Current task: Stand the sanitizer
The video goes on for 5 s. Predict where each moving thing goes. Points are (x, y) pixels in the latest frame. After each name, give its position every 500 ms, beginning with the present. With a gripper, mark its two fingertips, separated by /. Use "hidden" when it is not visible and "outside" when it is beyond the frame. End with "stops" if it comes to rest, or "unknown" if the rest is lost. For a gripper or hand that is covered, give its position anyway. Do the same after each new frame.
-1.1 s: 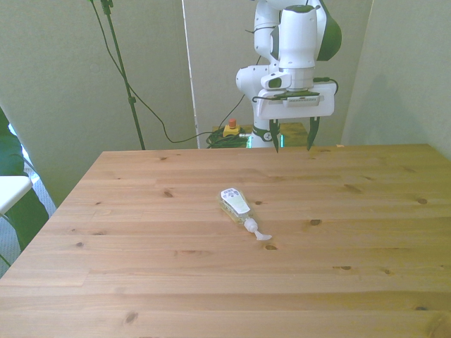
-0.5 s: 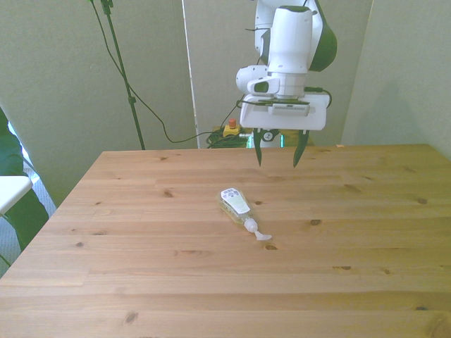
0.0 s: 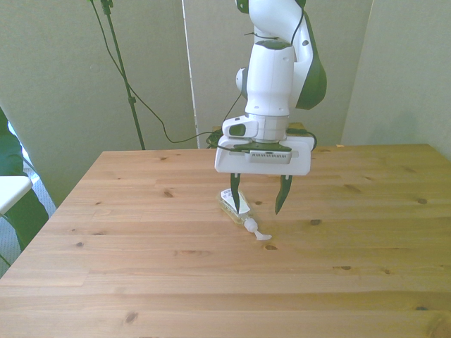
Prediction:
clear sanitizer pump bottle: (240, 211) (240, 211) (239, 211) (239, 212) (239, 213) (247, 214) (267, 213) (265, 218) (267, 221) (272, 220) (273, 219)
robot gripper: (238, 214)/(276, 215) (234, 234)/(272, 232) (231, 238)/(267, 237) (232, 241)/(259, 240) (234, 242)/(248, 241) (239, 236)/(250, 236) (254, 218)/(266, 219) (253, 208)/(265, 211) (257, 202)/(269, 205) (264, 202)/(280, 206) (263, 203)/(289, 209)

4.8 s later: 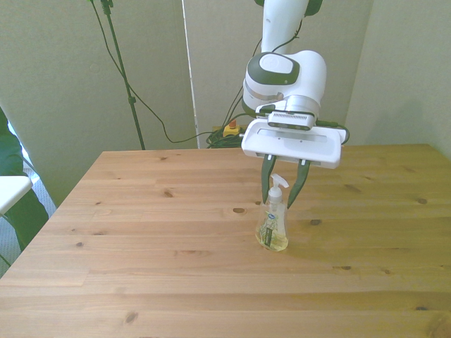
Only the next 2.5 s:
robot gripper: (264, 204)/(288, 209) (260, 201)/(291, 208) (257, 199)/(294, 208) (255, 197)/(297, 207) (271, 187)/(310, 190) (292, 187)/(327, 186)

